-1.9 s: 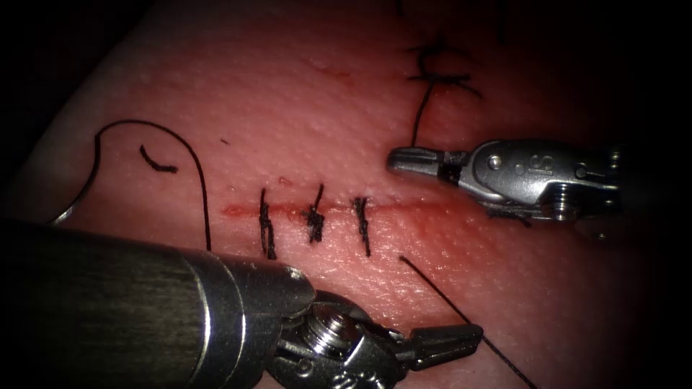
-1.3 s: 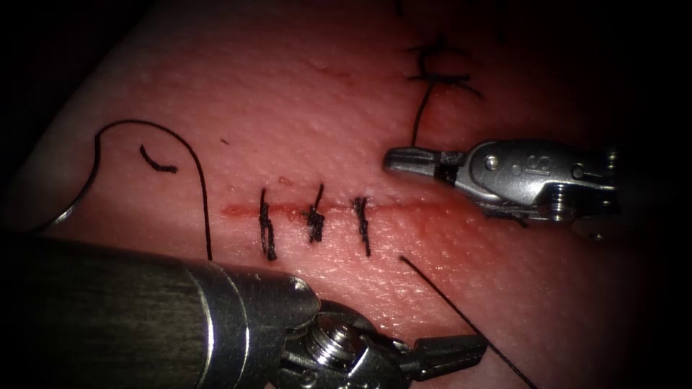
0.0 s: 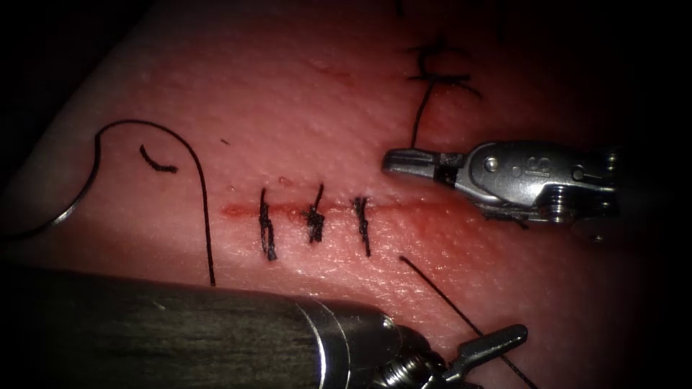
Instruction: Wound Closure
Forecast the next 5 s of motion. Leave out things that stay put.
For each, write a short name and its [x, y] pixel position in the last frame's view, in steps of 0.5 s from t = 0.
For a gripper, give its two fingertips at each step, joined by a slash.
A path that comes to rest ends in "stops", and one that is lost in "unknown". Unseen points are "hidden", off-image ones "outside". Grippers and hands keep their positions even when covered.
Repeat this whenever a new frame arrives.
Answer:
black suture thread: [469, 322] [466, 325] [462, 328] [435, 321] [398, 303] [399, 304] [400, 305] [404, 297] [421, 270] [420, 261] [418, 257]
left gripper: [524, 332]/[489, 388] [526, 337]/[502, 375] [528, 342]/[516, 362] [496, 325]/[491, 334] [444, 294]/[440, 305] [449, 298]/[443, 310] [453, 302]/[447, 315] [460, 298]/[447, 325] [492, 286]/[457, 365] [541, 326]/[509, 380] [570, 350]/[541, 388]
right gripper: [385, 158]/[383, 169] [385, 159]/[382, 170] [384, 160]/[382, 171] [385, 163]/[383, 175] [408, 162]/[413, 231] [383, 201]/[396, 271] [356, 209]/[369, 270] [357, 221]/[360, 236] [368, 185]/[370, 198] [363, 171]/[364, 184] [359, 163]/[360, 175]

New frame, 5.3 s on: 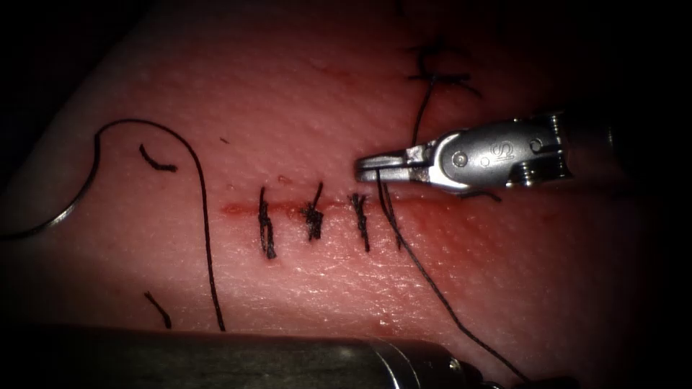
black suture thread: [416, 259] [350, 259] [298, 256] [266, 232] [247, 212] [265, 205] [276, 195] [285, 175] [279, 161] [277, 166] [298, 184]
left gripper: outside outside outside outside [220, 275]/[220, 290] [249, 286]/[249, 300] [271, 280]/[270, 294] [297, 253]/[295, 267] [289, 190]/[287, 207] [277, 166]/[273, 182] [303, 195]/[299, 209]
right gripper: [357, 163]/[358, 176] [369, 168]/[370, 179] [394, 188]/[397, 214] [412, 194]/[417, 246] [435, 191]/[442, 266] [461, 147]/[464, 189] [418, 107]/[418, 120] [346, 101]/[346, 112] [314, 150]/[315, 161] [309, 182]/[312, 193] [305, 172]/[308, 185]

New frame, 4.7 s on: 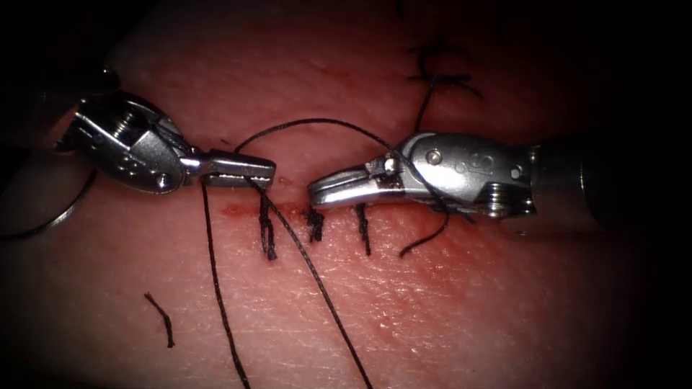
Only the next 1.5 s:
black suture thread: [278, 169] [312, 194] [328, 207] [337, 217]
left gripper: [274, 166]/[270, 182] [322, 214]/[318, 227] [366, 276]/[360, 292] [385, 306]/[379, 322]
right gripper: [309, 190]/[313, 202] [303, 160]/[305, 173] [296, 145]/[298, 159] [292, 152]/[293, 165]

